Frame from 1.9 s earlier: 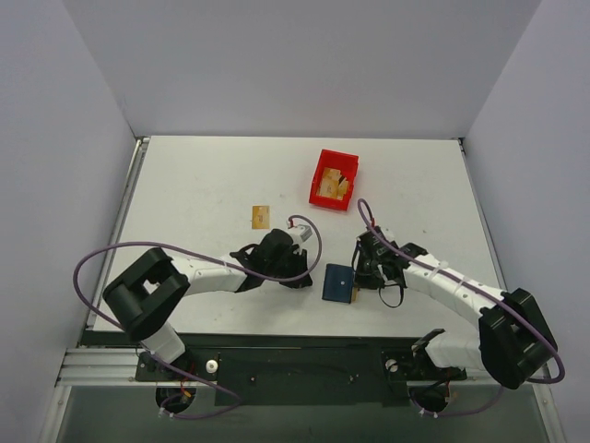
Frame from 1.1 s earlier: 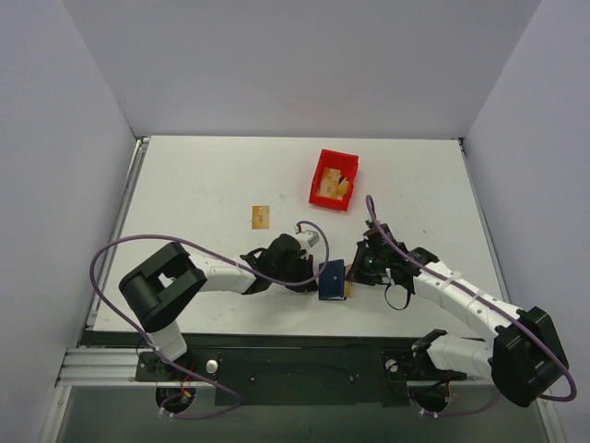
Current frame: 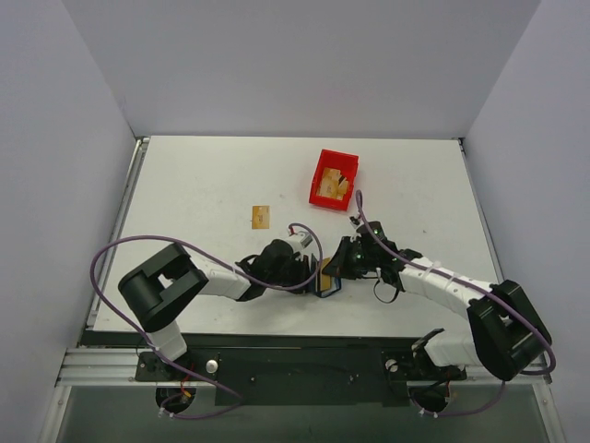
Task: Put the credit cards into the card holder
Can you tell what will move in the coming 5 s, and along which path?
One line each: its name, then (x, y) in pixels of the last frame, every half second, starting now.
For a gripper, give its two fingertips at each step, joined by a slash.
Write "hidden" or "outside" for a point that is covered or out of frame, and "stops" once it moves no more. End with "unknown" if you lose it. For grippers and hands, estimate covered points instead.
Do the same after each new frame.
blue card holder: (326, 279) (324, 278) (321, 278) (319, 278) (315, 278) (309, 277) (311, 276) stops
robot's left gripper: (316, 288)/(317, 288) (301, 287)/(302, 287) (298, 258)/(299, 258) (313, 267)/(313, 267) (306, 279)/(306, 279) (304, 283)/(304, 283) (306, 280)/(306, 280) (307, 280)/(307, 280) (306, 279)/(306, 279) (310, 267)/(310, 267) (318, 278)/(318, 278)
robot's right gripper: (322, 271)/(322, 271) (320, 276)/(320, 276) (315, 274)/(315, 274) (315, 274)/(315, 274) (315, 274)/(315, 274) (317, 274)/(317, 274) (336, 272)/(336, 272) (337, 277)/(337, 277) (329, 274)/(329, 274) stops

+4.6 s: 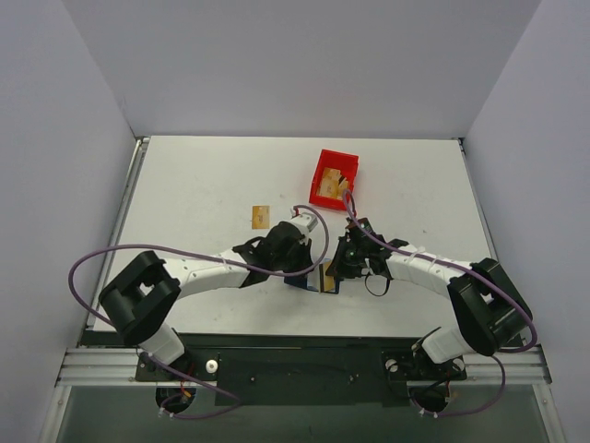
gold card with black stripe: (328, 276) (329, 277) (334, 277) (339, 276) (336, 275) (332, 274) (332, 273) (331, 272) (320, 267) (313, 272) (311, 273)
robot's left gripper: (314, 268)/(314, 268) (318, 277)/(318, 277) (317, 277)/(317, 277) (317, 277)/(317, 277) (317, 277)/(317, 277) (317, 277)/(317, 277) (318, 270)/(318, 270) (309, 254)/(309, 254) (302, 257)/(302, 257) (293, 255)/(293, 255) (294, 272)/(294, 272)
robot's right gripper: (327, 273)/(327, 273) (328, 274)/(328, 274) (335, 274)/(335, 274) (340, 274)/(340, 274) (334, 273)/(334, 273) (331, 272)/(331, 272) (331, 271)/(331, 271) (331, 271)/(331, 271) (318, 263)/(318, 263) (309, 271)/(309, 271) (308, 270)/(308, 270)

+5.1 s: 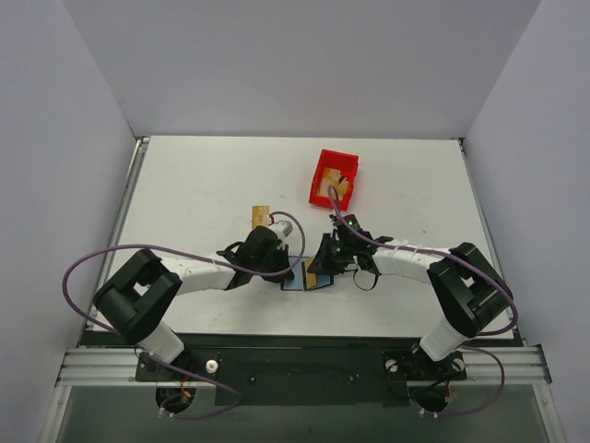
gold card with black stripe: (311, 273) (314, 271) (315, 271) (315, 271) (312, 271) (308, 269) (304, 270) (303, 271) (302, 271) (298, 271) (306, 272)
robot's left gripper: (293, 276)/(293, 276) (293, 275)/(293, 275) (293, 275)/(293, 275) (293, 275)/(293, 275) (293, 275)/(293, 275) (292, 275)/(292, 275) (289, 274)/(289, 274) (273, 277)/(273, 277) (276, 272)/(276, 272) (278, 272)/(278, 272) (285, 275)/(285, 275)

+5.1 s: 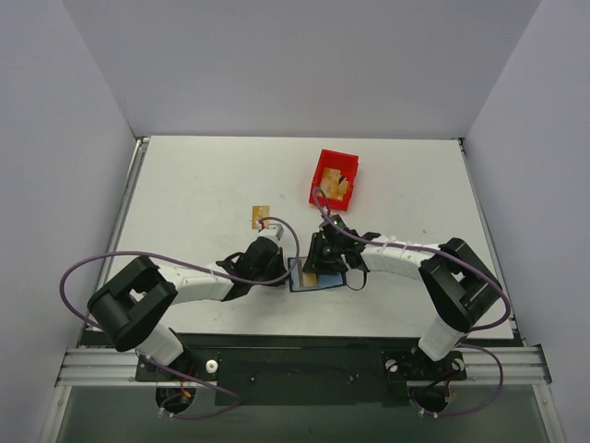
gold card with black stripe: (308, 272) (317, 278) stops
robot's left gripper: (287, 276)/(287, 276) (292, 278)/(292, 278) (294, 280)/(294, 280) (302, 286)/(302, 286) (302, 280)/(302, 280) (307, 276)/(307, 276) (308, 281)/(308, 281) stops
robot's right gripper: (305, 270)/(311, 271) (316, 275)/(323, 276) (316, 275)/(322, 276) (312, 274)/(318, 275) (311, 274)/(316, 275) (308, 274)/(314, 275) (309, 274)/(314, 275) (319, 273)/(327, 274) (323, 271)/(325, 271) stops

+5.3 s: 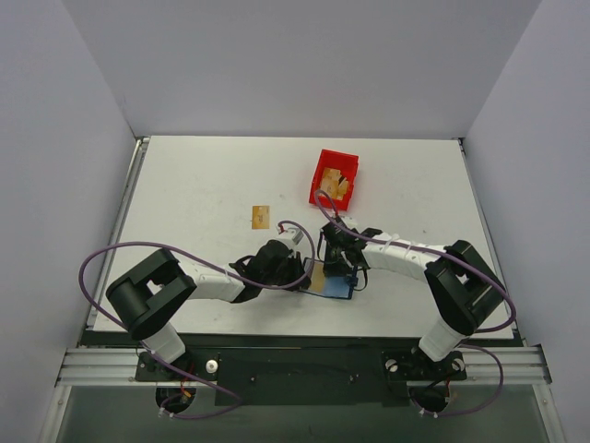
robot's left gripper: (309, 282)/(309, 282) (309, 282)/(309, 282) (309, 282)/(309, 282) (306, 283)/(306, 283) (297, 266)/(297, 266) (297, 268)/(297, 268) (298, 283)/(298, 283) (302, 286)/(302, 286) (296, 285)/(296, 285) (265, 251)/(275, 251) (207, 233)/(238, 224)
robot's right gripper: (327, 272)/(327, 272) (329, 273)/(329, 273) (331, 275)/(331, 275) (330, 274)/(330, 274) (323, 273)/(323, 273) (318, 272)/(318, 272) (315, 270)/(315, 270) (326, 274)/(326, 274) (327, 259)/(328, 259) (330, 245)/(349, 244) (347, 227)/(376, 228)

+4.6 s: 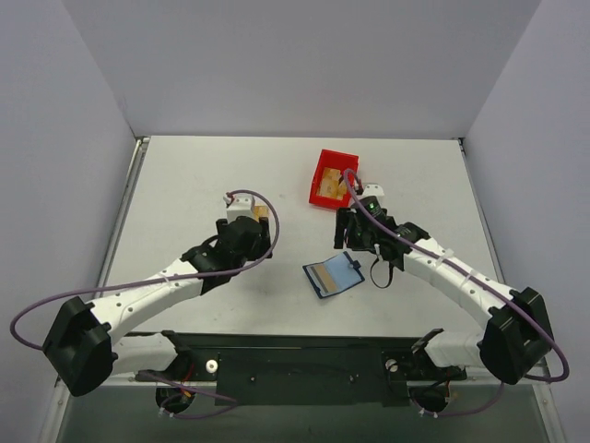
robot's left gripper: (241, 242)/(268, 241) (204, 235)/(235, 225) (204, 234)/(233, 224) (212, 236)/(231, 229) (232, 222)/(232, 222) (239, 219)/(239, 219) (250, 217)/(250, 217) (259, 220)/(259, 220) (260, 237)/(260, 237) (248, 226)/(248, 226) (252, 195)/(258, 193)
robot's right gripper: (337, 239)/(359, 239) (348, 225)/(380, 226) (331, 220)/(357, 221) (276, 203)/(290, 203) (275, 206)/(280, 207) (274, 207)/(275, 208) (272, 215)/(272, 215) (266, 222)/(266, 222) (264, 241)/(264, 241) (280, 228)/(280, 228) (318, 224)/(321, 225)

